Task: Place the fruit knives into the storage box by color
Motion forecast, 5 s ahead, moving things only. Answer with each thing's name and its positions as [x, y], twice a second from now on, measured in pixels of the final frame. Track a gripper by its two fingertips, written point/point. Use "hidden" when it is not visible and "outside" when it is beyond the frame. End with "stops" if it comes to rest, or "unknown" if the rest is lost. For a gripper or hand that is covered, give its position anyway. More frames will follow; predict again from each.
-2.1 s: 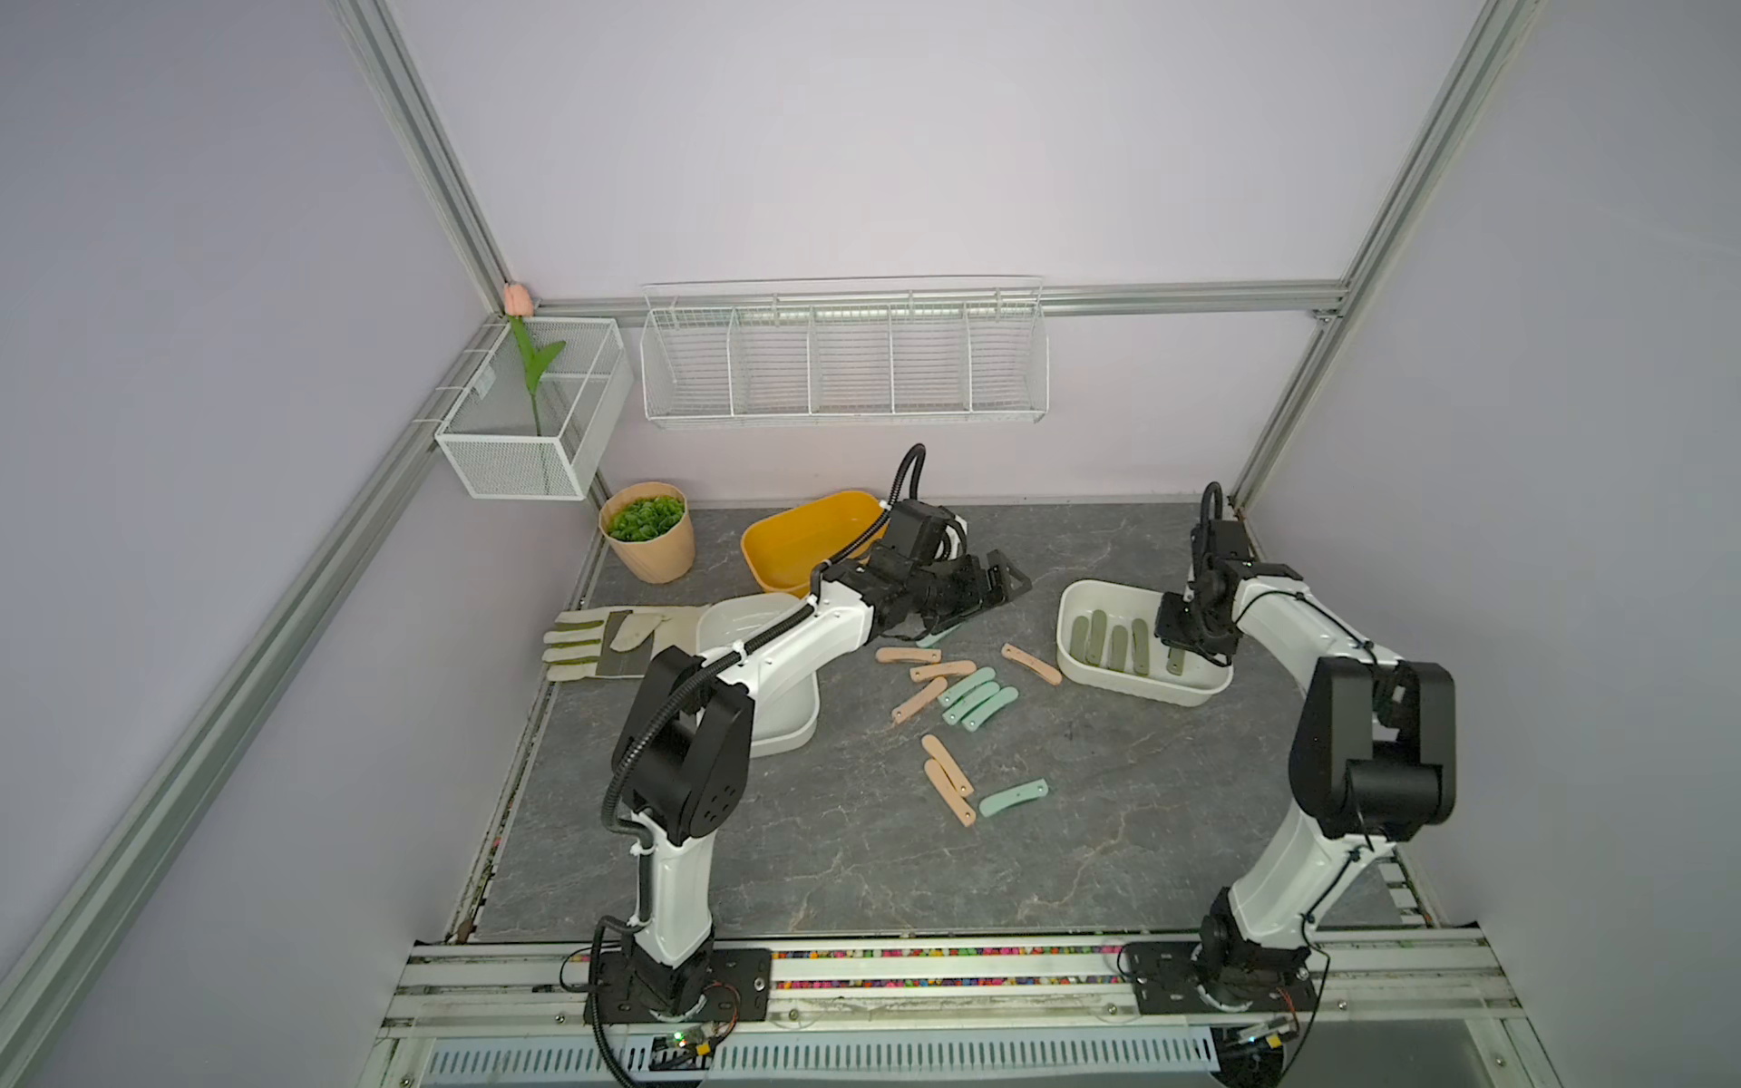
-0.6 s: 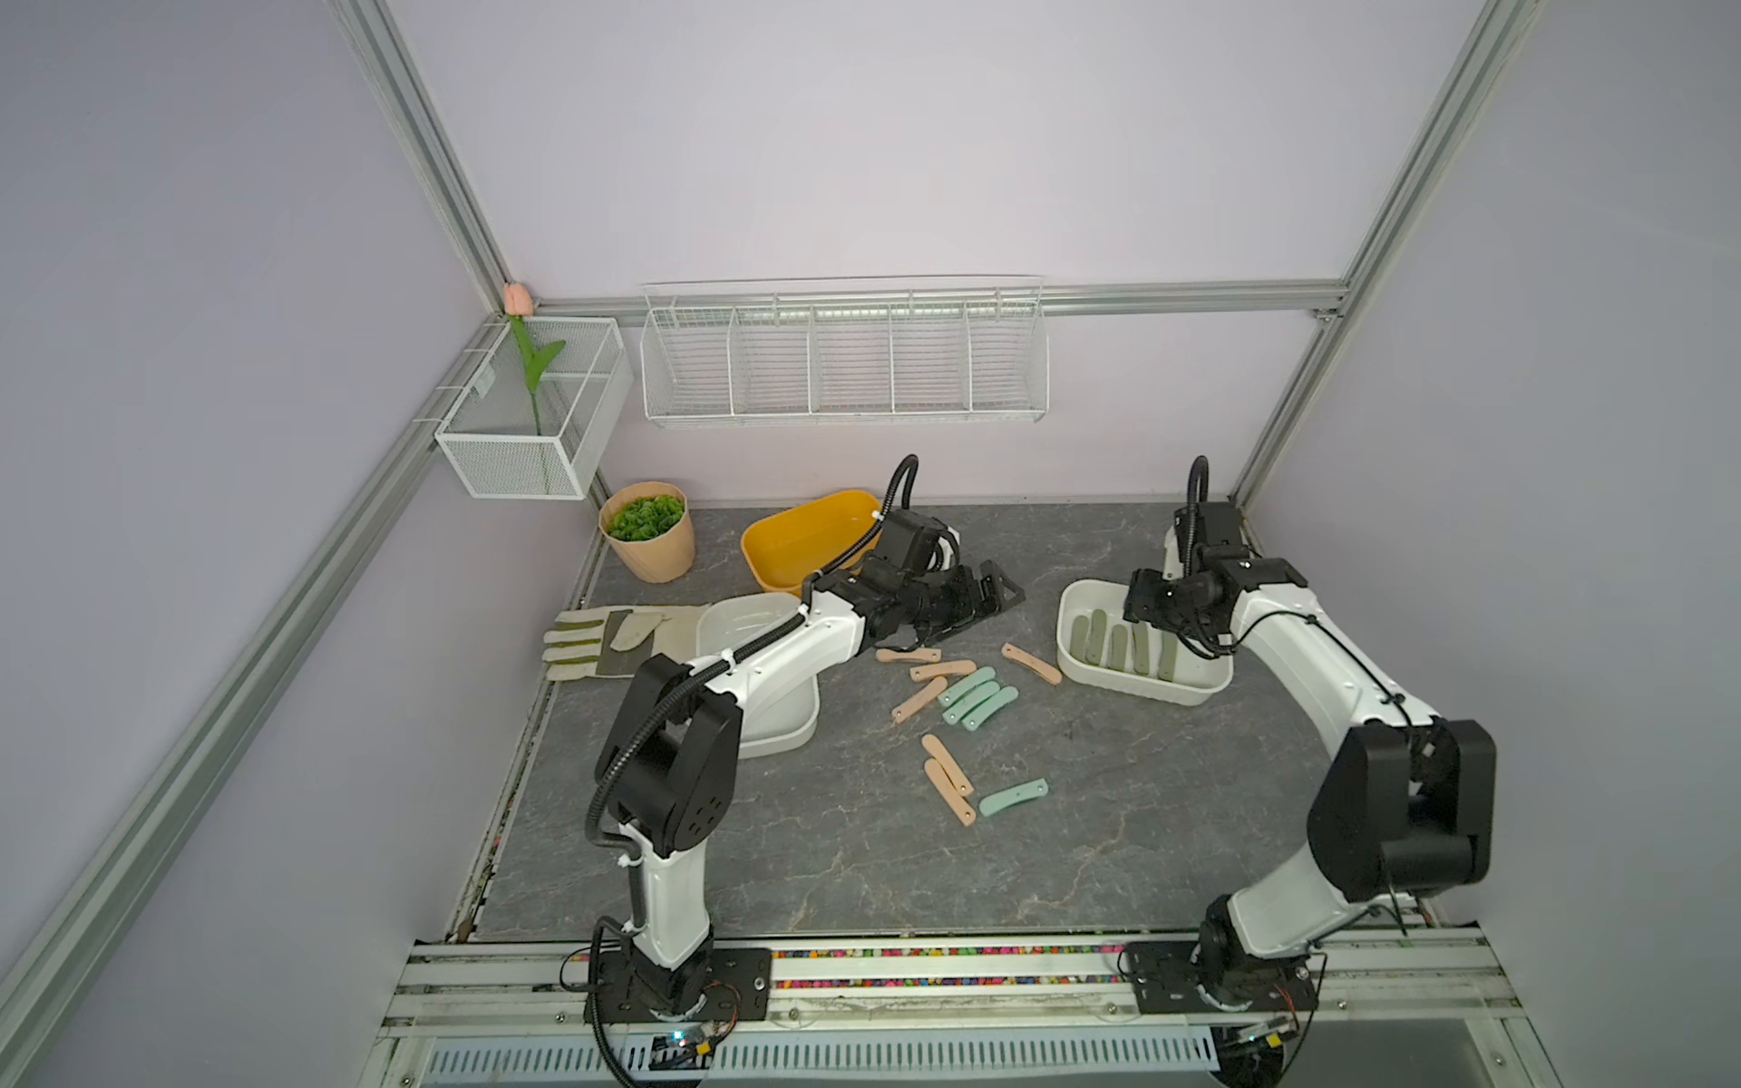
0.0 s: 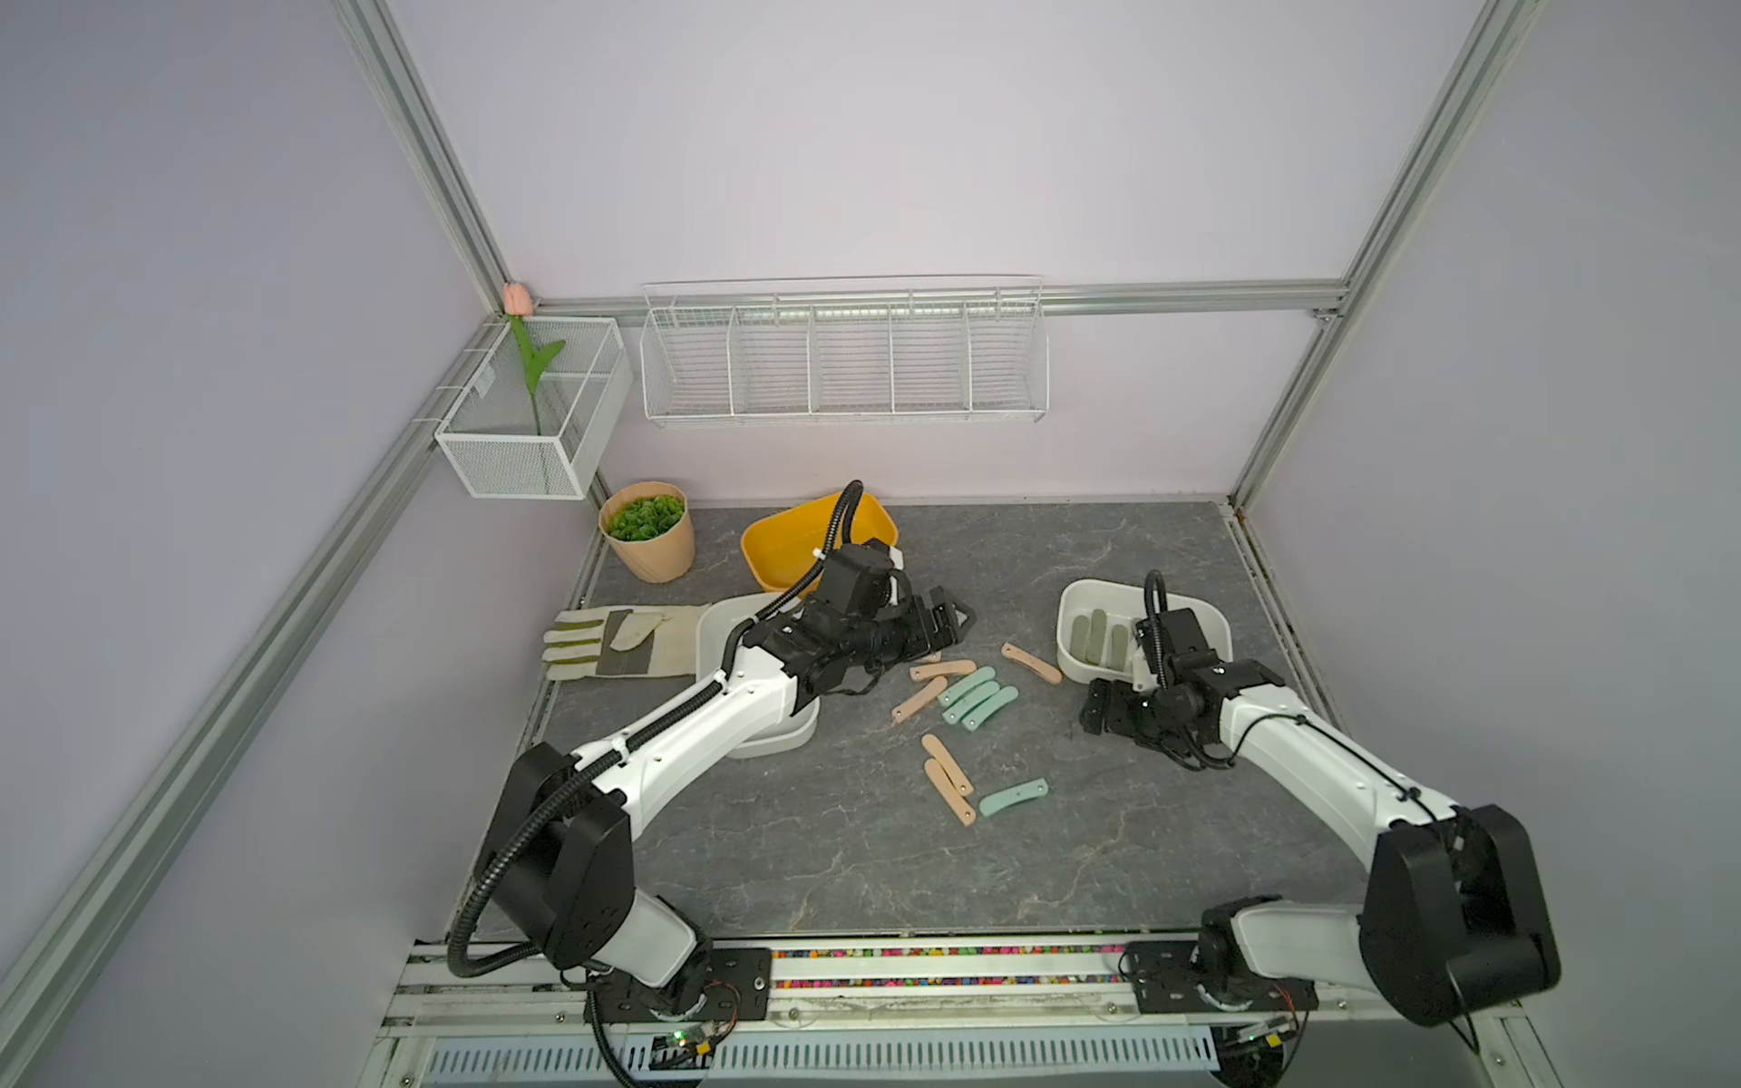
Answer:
white storage box with olive knives: [1142, 642] [1142, 642] [1142, 631] [1144, 622] [1145, 611] stops
white storage box: [756, 675] [756, 675] [756, 675] [756, 675] [756, 675] [756, 675] [756, 675] [755, 675] [760, 673] [859, 642] [1012, 608]
olive green fruit knife: [1140, 647] [1140, 647] [1140, 639] [1141, 630] [1142, 619] [1140, 612] [1140, 612] [1140, 612] [1140, 612] [1140, 612] hidden
olive green fruit knife: [1118, 650] [1118, 650] [1118, 639] [1120, 630] [1121, 620] [1121, 615] [1121, 615] [1121, 615] [1121, 615] [1121, 615] hidden
robot's left gripper: [916, 642]/[973, 618] [877, 648]/[935, 620] [825, 634]/[880, 600] [811, 638]/[867, 604] [804, 638]/[861, 605] [773, 623]/[835, 593] [782, 620]/[830, 610] [799, 643]/[820, 641] [816, 644]/[821, 644] [922, 608]/[927, 609] [1085, 663]/[1088, 668]
robot's right gripper: [1082, 719]/[1142, 736] [1111, 725]/[1169, 746] [1118, 690]/[1168, 707] [1140, 688]/[1188, 701] [1161, 673]/[1209, 688] [1128, 676]/[1176, 693] [1092, 658]/[1144, 685] [1089, 661]/[1142, 691] [1092, 663]/[1142, 690] [1151, 613]/[1196, 651] [1294, 609]/[1316, 669]

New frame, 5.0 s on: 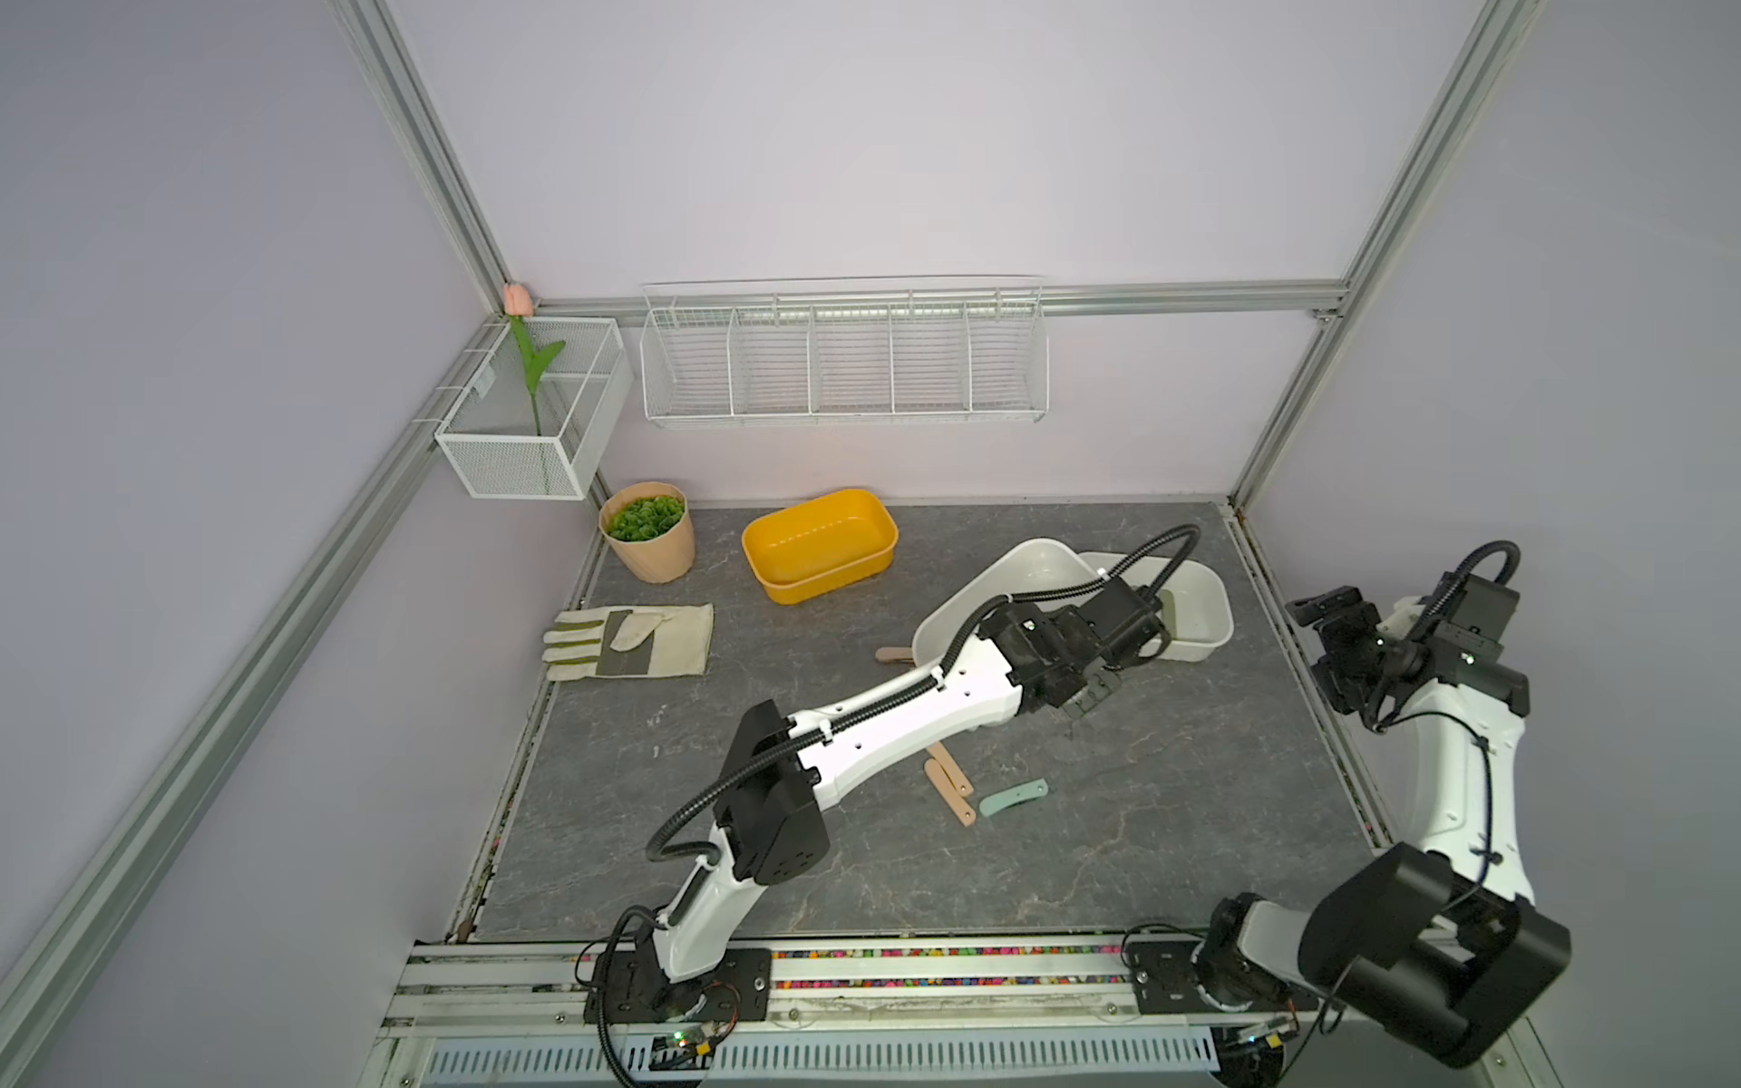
white storage box: [1004, 607] [1121, 634] [1152, 684] [1157, 712] [1162, 721] [1162, 721] [1162, 721] [1161, 720] [1160, 715] [1158, 702] [1156, 688]
robot's left gripper: [1075, 657]/[1078, 662] [1177, 701]/[1179, 706] [1203, 745]/[1205, 751] [1205, 735]/[1215, 763] [1172, 676]/[1195, 721] [985, 578]/[1035, 607] [830, 585]/[900, 590] stops
robot's right gripper: [1289, 606]/[1313, 666] [1329, 632]/[1343, 696] [1325, 630]/[1337, 694] [1324, 626]/[1334, 689] [1282, 616]/[1297, 676] [1130, 631]/[1171, 670] [1062, 773]/[1122, 789] [1106, 800]/[1170, 824] [1106, 790]/[1178, 813] [1114, 765]/[1184, 789] [1133, 750]/[1200, 777]

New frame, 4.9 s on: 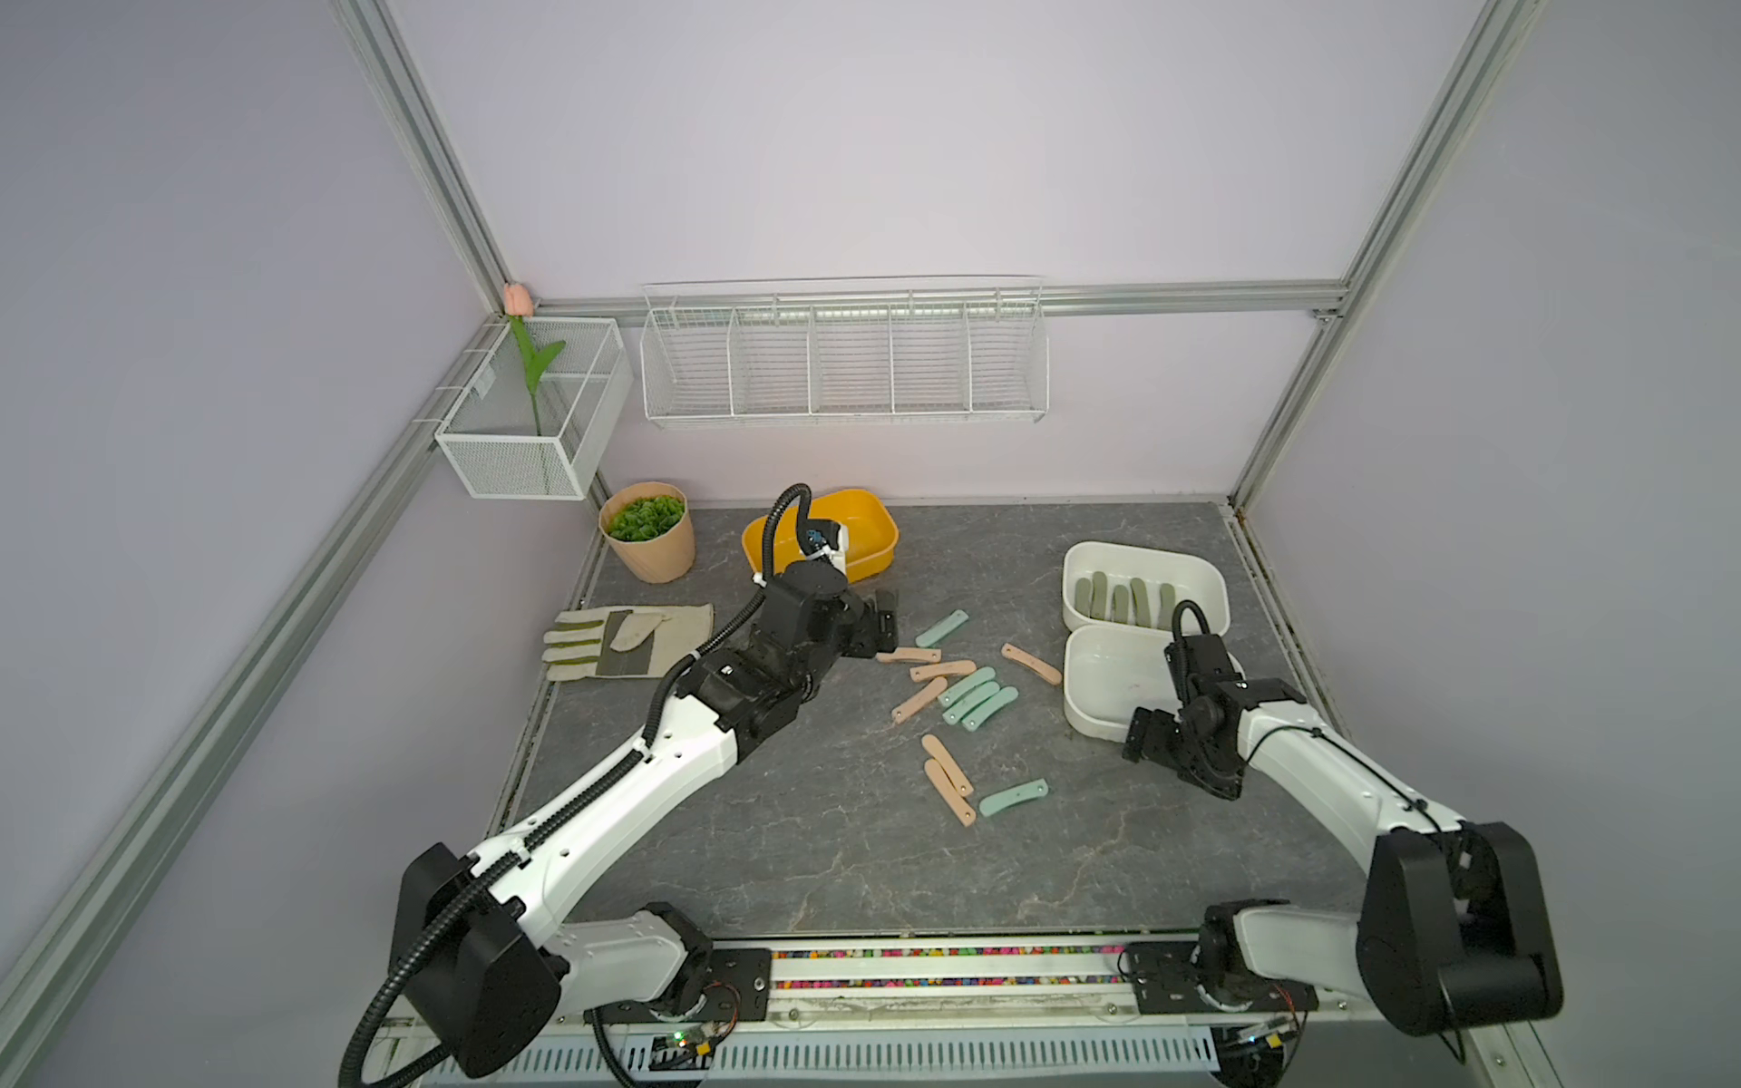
teal fruit knife: [1012, 797] [1012, 797] [1012, 797] [1006, 795] [1001, 792] [1001, 792] [1001, 792] [1001, 792] [1003, 790] [1015, 781] [1053, 707]
robot's left gripper: [823, 589]/[894, 593] [825, 599]/[899, 601] [826, 630]/[898, 626] [827, 637]/[898, 633] [824, 642]/[895, 638] [821, 642]/[893, 639] [820, 640]/[892, 637] [823, 641]/[894, 638] [836, 644]/[906, 641] [851, 649]/[917, 645] [887, 629]/[950, 620]
robot's right gripper: [1133, 753]/[1201, 779] [1107, 742]/[1172, 765] [1028, 799]/[1092, 813] [995, 804]/[1048, 816] [970, 781]/[1017, 792] [969, 762]/[1011, 768] [983, 795]/[1026, 792] [986, 790]/[1014, 788] [994, 787]/[1013, 786] [1006, 779]/[1023, 778] [1047, 700]/[1065, 703]

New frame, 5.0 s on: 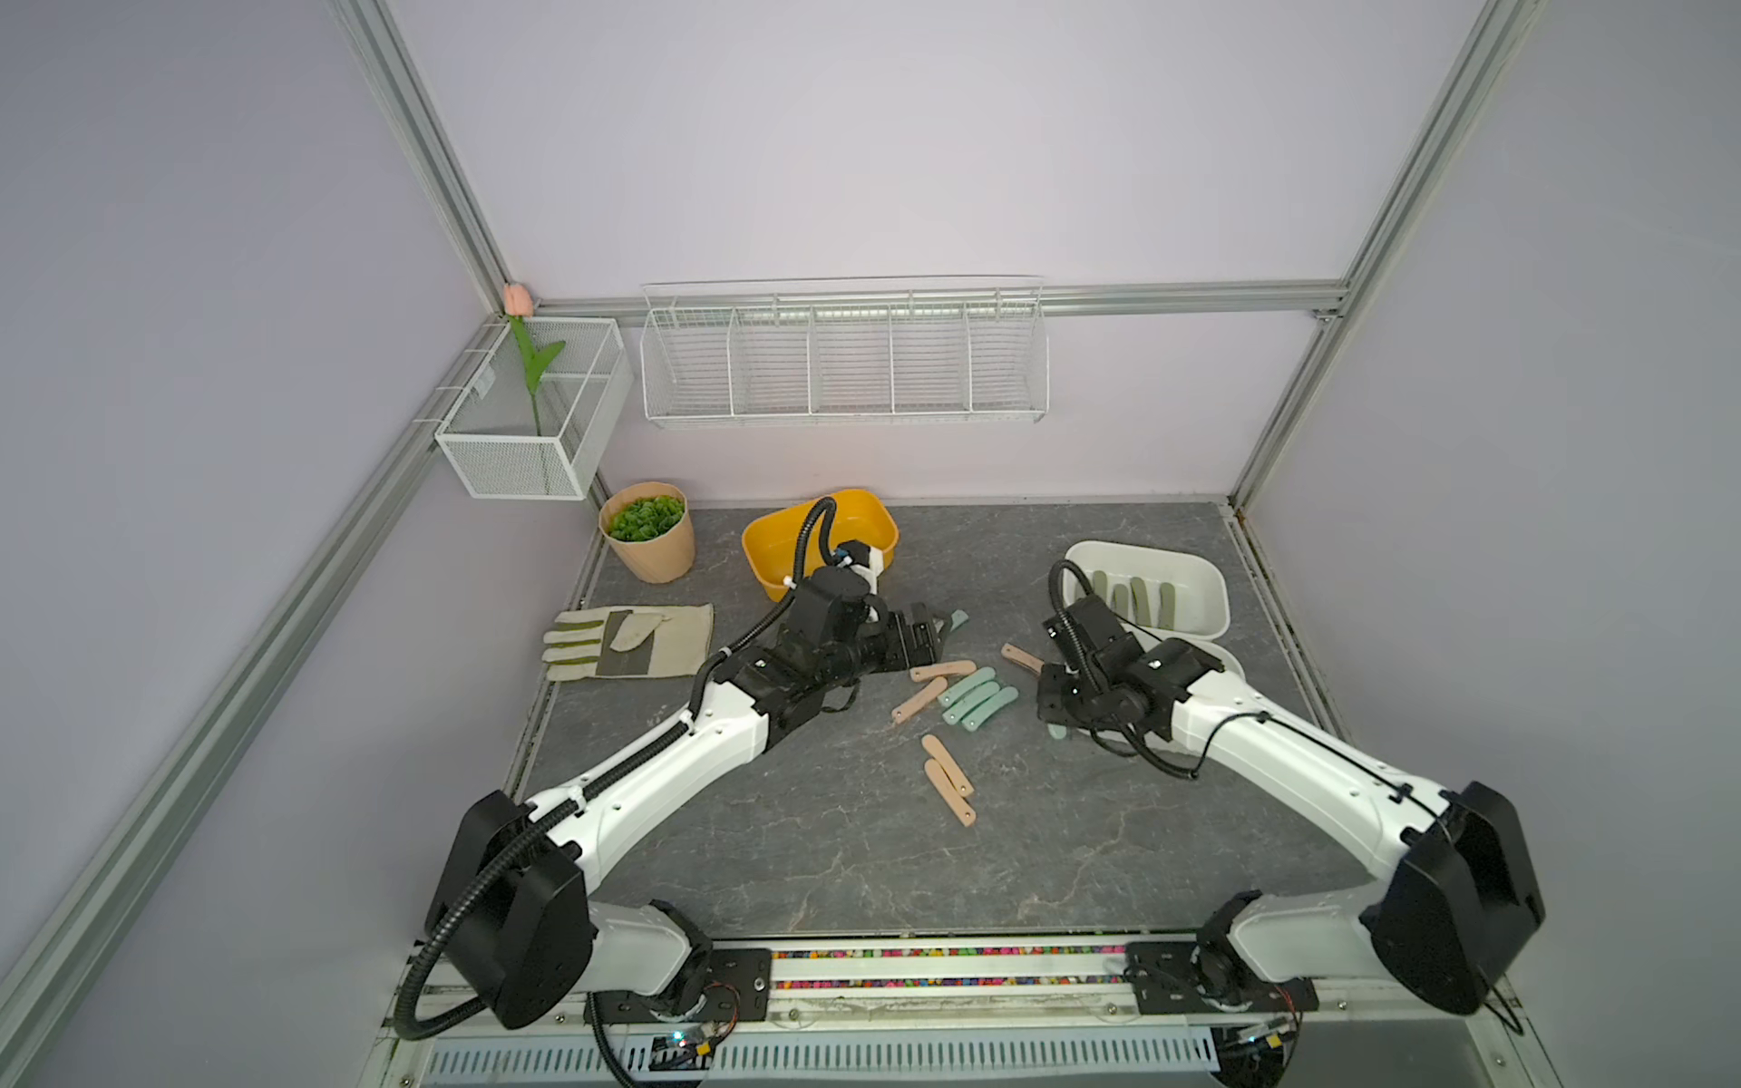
teal fruit knife: [1053, 707] [1104, 688] [1095, 684] stops
robot's left gripper: [887, 629]/[950, 620] [961, 624]/[1025, 621] [968, 624]/[1032, 620] [968, 626]/[1032, 622] [970, 630]/[1035, 626] [948, 619]/[1016, 617] [842, 629]/[909, 617] [824, 635]/[891, 624] stops
robot's right gripper: [1047, 700]/[1065, 703] [1096, 680]/[1113, 686] [1086, 671]/[1101, 677] [1081, 679]/[1097, 686] [1077, 673]/[1096, 681] [1083, 639]/[1129, 657] [1010, 666]/[1072, 676] [975, 689]/[1037, 691] [972, 701]/[1033, 701] [984, 713]/[1045, 712] [990, 720]/[1044, 719]

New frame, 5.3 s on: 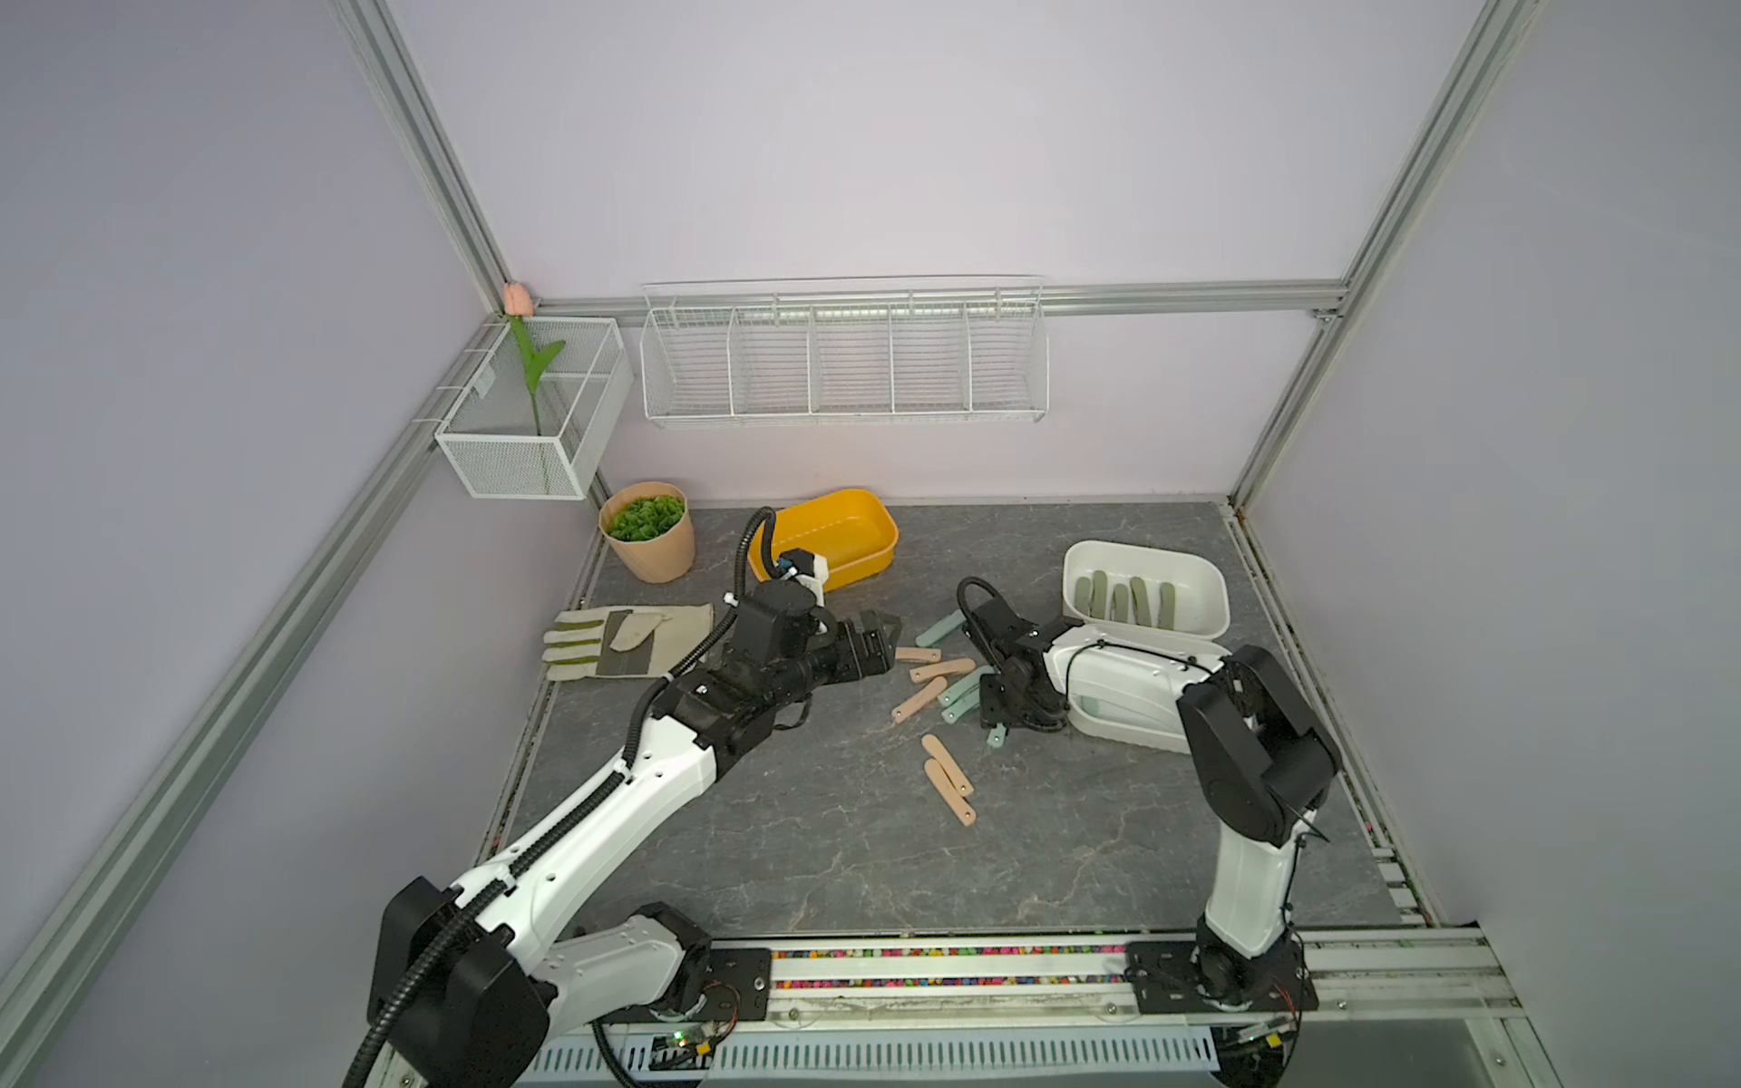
teal fruit knife: [1004, 718] [1004, 718] [1005, 718] [1006, 718] [1010, 712] [1040, 686] [1110, 650] [1129, 669] [1120, 677] stops
robot's left gripper: [832, 635]/[897, 623] [836, 636]/[900, 624] [839, 635]/[902, 622] [843, 636]/[906, 623] [852, 639]/[912, 623] [879, 628]/[940, 613] [950, 620]/[1014, 611] [965, 621]/[1029, 614] stops
robot's right gripper: [991, 718]/[1028, 718] [995, 713]/[1018, 712] [989, 706]/[1016, 705] [995, 702]/[1013, 701] [1003, 709]/[1020, 708] [1016, 661]/[1034, 663] [1109, 653]/[1128, 658] [1120, 669]/[1138, 674] [1107, 673]/[1126, 678] [1103, 669]/[1136, 681] [1087, 661]/[1131, 680]

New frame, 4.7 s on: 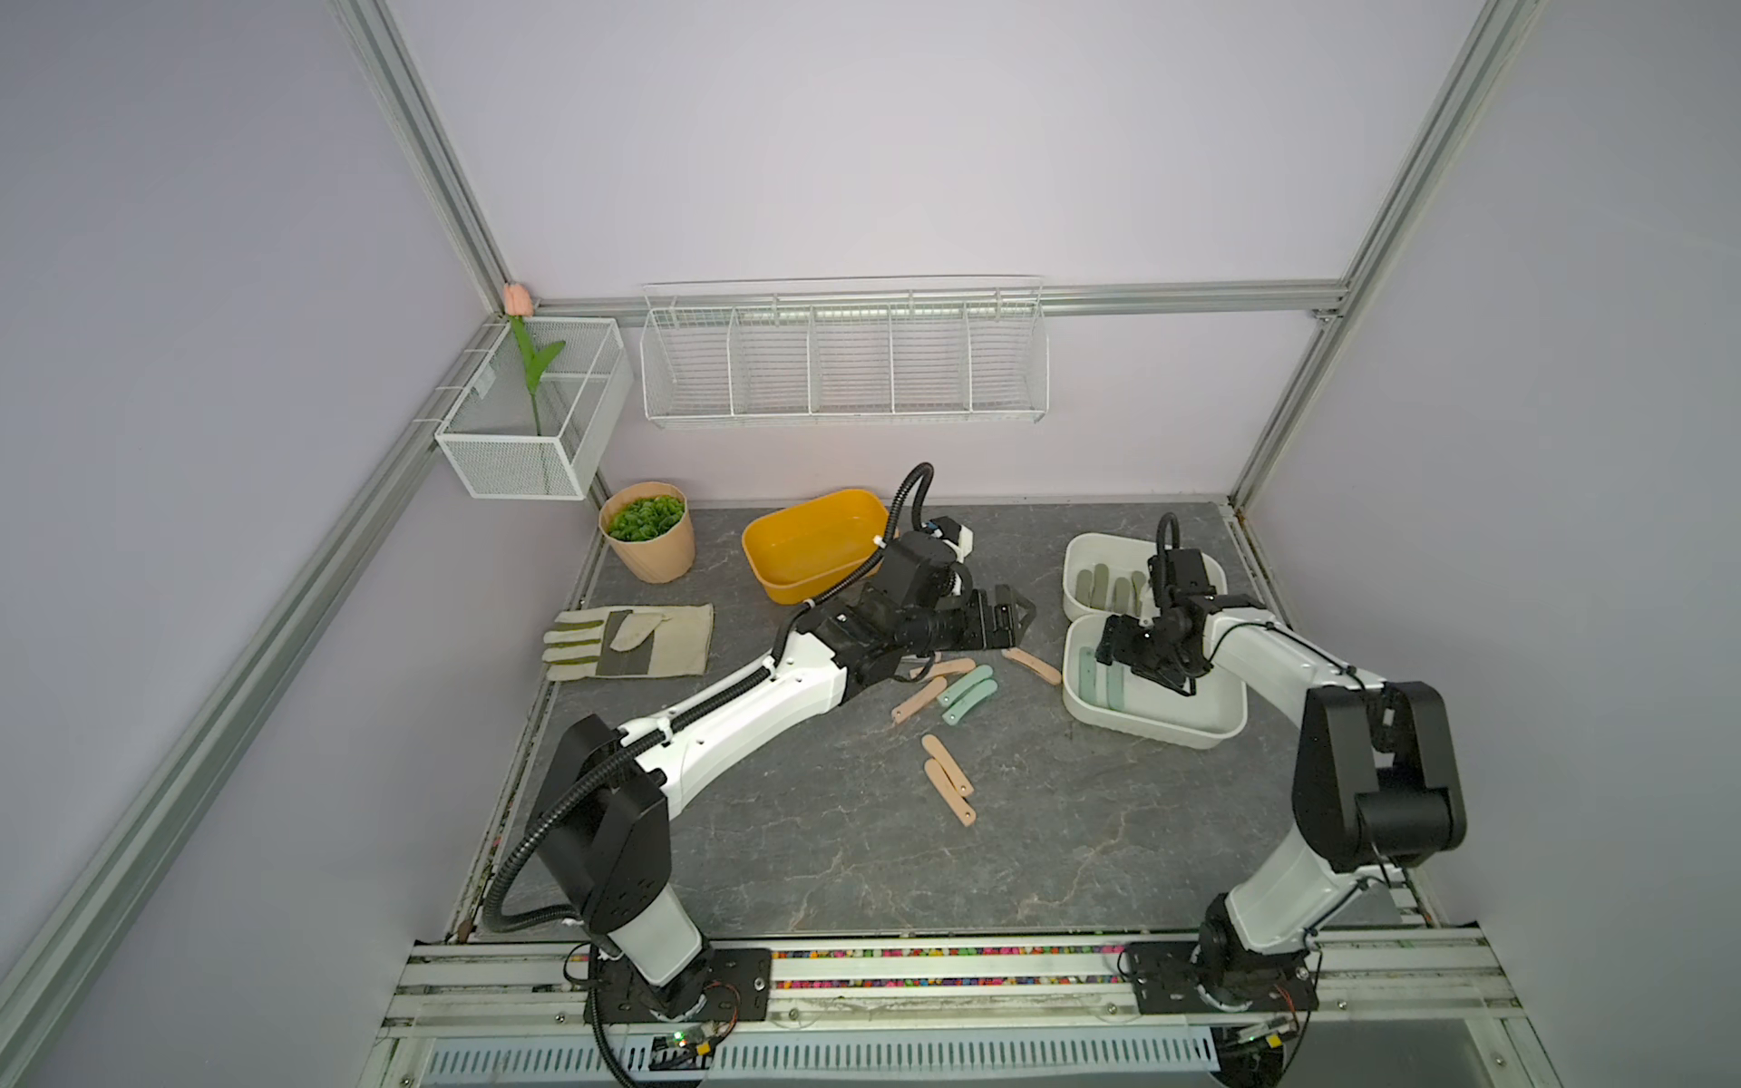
robot's left gripper: [969, 616]/[1034, 612] [970, 614]/[1035, 611] [968, 615]/[1033, 612] [962, 612]/[1027, 608] [870, 620]/[930, 607] [827, 621]/[887, 605] stops
robot's right gripper: [1097, 654]/[1142, 671] [1082, 658]/[1125, 679] [1076, 653]/[1116, 676] [1079, 644]/[1121, 667] [1018, 646]/[1076, 661] [963, 680]/[1027, 684] [936, 706]/[1000, 704] [942, 712]/[1006, 708] [972, 714]/[1034, 716] [981, 695]/[1020, 699] [982, 690]/[1002, 690]

